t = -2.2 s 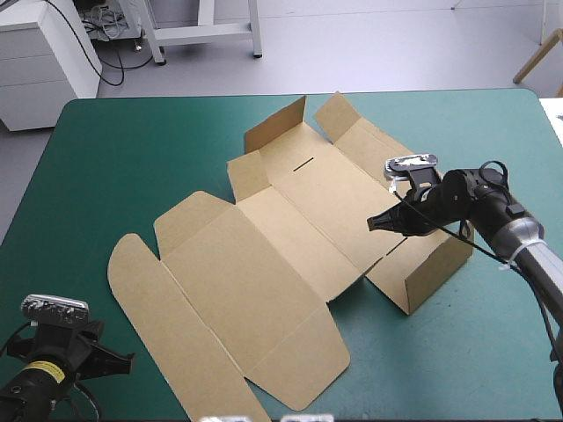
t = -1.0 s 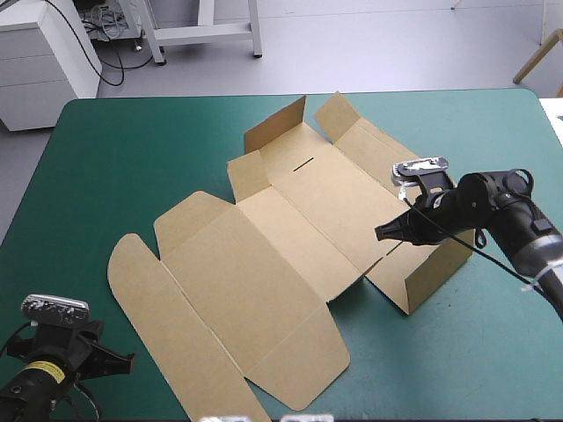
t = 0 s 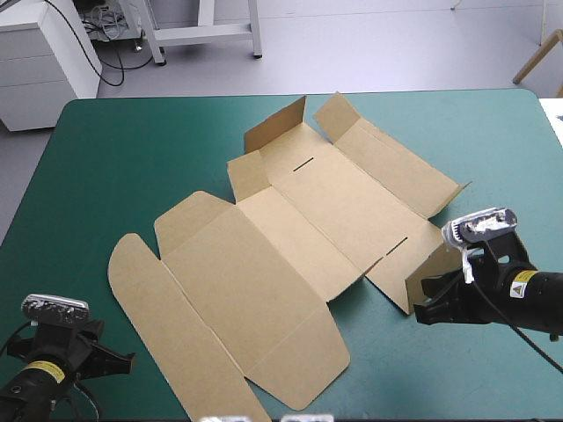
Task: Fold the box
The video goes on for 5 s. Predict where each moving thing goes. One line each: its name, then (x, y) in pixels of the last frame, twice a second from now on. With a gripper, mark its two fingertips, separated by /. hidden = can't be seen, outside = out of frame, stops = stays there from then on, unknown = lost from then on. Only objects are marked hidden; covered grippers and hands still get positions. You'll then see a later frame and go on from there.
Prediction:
brown cardboard box: (280, 254) (280, 254) (280, 254) (280, 254) (280, 254) (280, 254) (279, 254) (276, 250) (296, 251) (329, 249) (318, 247)
right gripper: (423, 288)/(426, 282) (416, 293)/(418, 288) (408, 299)/(410, 293) (392, 296)/(393, 290) (363, 280)/(371, 278) (346, 270)/(377, 291) (352, 274)/(366, 286) (361, 264)/(365, 268) (384, 242)/(389, 243) (396, 210)/(401, 209) (363, 189)/(367, 187)

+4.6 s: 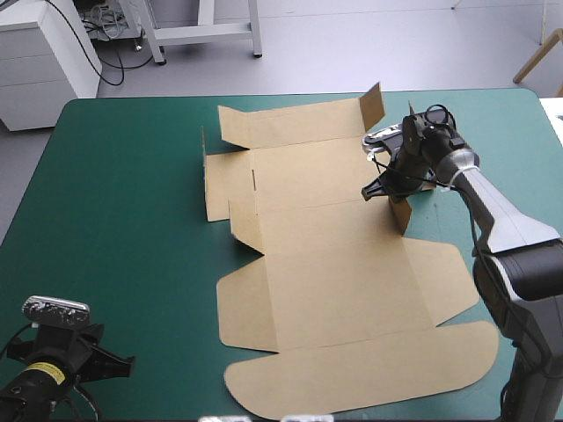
brown cardboard box: (336, 248) (313, 247) (283, 255) (261, 266) (254, 271) stops
left gripper: (93, 331)/(99, 332) (94, 328)/(100, 330) (95, 323)/(101, 325) (96, 320)/(102, 322) (98, 320)/(104, 322) (101, 320)/(108, 322) (104, 320)/(111, 322) (104, 325)/(111, 327) (102, 330)/(109, 332) (99, 324)/(106, 326) (96, 316)/(103, 318)
right gripper: (395, 201)/(400, 200) (354, 186)/(358, 183) (303, 186)/(305, 182) (269, 196)/(270, 191) (273, 188)/(275, 180) (291, 171)/(295, 158) (309, 154)/(316, 136) (383, 193)/(389, 181) (466, 243)/(471, 238) (467, 277)/(472, 273) (456, 309)/(461, 305)

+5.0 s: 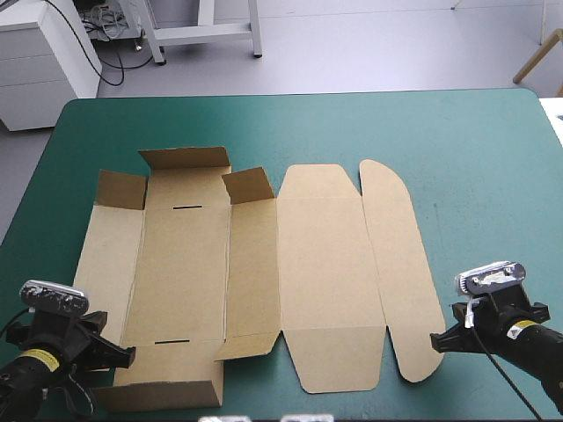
left gripper: (96, 316)/(103, 317) (95, 275)/(100, 278) (94, 234)/(97, 238) (63, 246)/(64, 251) (45, 273)/(47, 278) (48, 278)/(50, 287) (49, 279)/(54, 295) (81, 297)/(73, 309) (111, 308)/(92, 317) (121, 303)/(101, 314) (118, 305)/(109, 312)

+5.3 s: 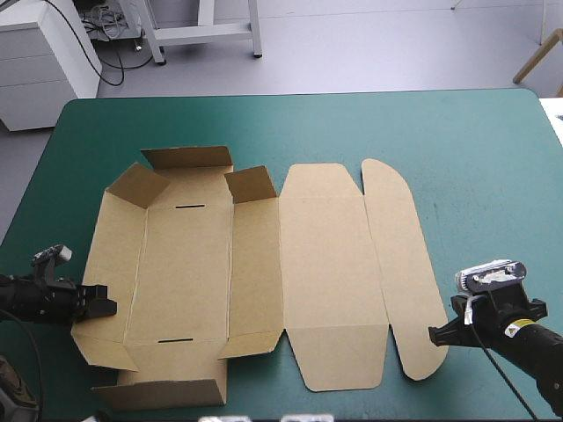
brown cardboard box: (256, 272) (257, 270) (266, 262) (285, 257) (307, 273) (330, 288) (342, 293) (347, 290) stops
left gripper: (116, 306)/(114, 311) (116, 300)/(114, 305) (128, 262)/(124, 267) (161, 216)/(156, 219) (205, 210)/(202, 209) (248, 203)/(247, 199) (280, 200)/(280, 194) (300, 199)/(300, 193) stops
right gripper: (453, 304)/(458, 300) (453, 304)/(458, 300) (453, 304)/(458, 300) (453, 304)/(458, 300) (453, 304)/(458, 300) (453, 304)/(458, 300) (453, 305)/(458, 300) (453, 306)/(458, 302) (447, 309)/(453, 305) (431, 304)/(436, 299) (452, 260)/(457, 255)

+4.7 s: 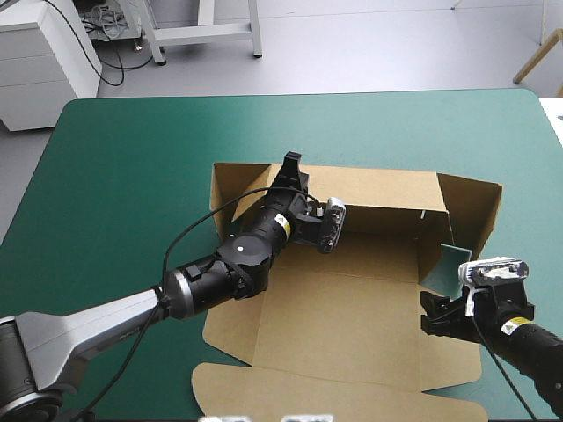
brown cardboard box: (347, 289) (347, 289) (347, 289) (347, 289) (347, 289) (341, 289) (338, 289) stops
right gripper: (421, 300)/(427, 295) (473, 229)/(478, 223) (464, 139)/(469, 133) (462, 159)/(467, 154) (460, 180)/(465, 177) (461, 207)/(465, 203) (450, 226)/(454, 222) (436, 243)/(439, 239) (425, 247)/(429, 243) (417, 244)/(421, 239) (408, 240)/(413, 235)

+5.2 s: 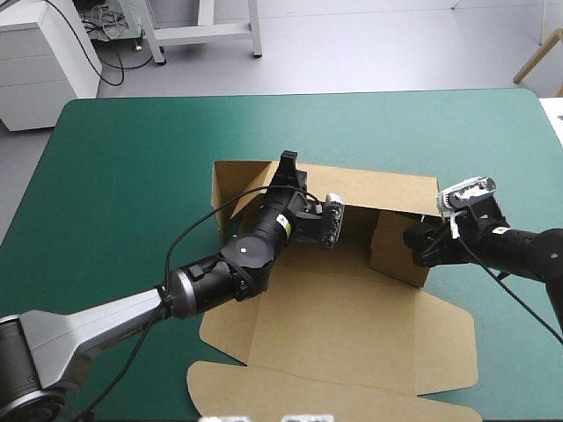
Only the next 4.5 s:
brown cardboard box: (334, 289) (334, 289) (333, 289) (329, 289) (326, 288) (325, 284) (326, 276) (326, 268) (354, 272) (363, 264)
left gripper: (300, 196)/(300, 190) (300, 196)/(300, 190) (300, 195)/(300, 189) (300, 193)/(300, 186) (301, 190)/(301, 184) (304, 183)/(296, 176) (309, 173)/(288, 165) (315, 164)/(281, 154) (189, 145)/(214, 161) (113, 172)/(144, 188)
right gripper: (405, 238)/(410, 233) (405, 242)/(412, 236) (405, 242)/(414, 237) (403, 237)/(416, 233) (402, 233)/(419, 230) (397, 222)/(413, 219) (390, 207)/(402, 204) (383, 192)/(391, 189) (410, 190)/(417, 188) (416, 185)/(422, 183)

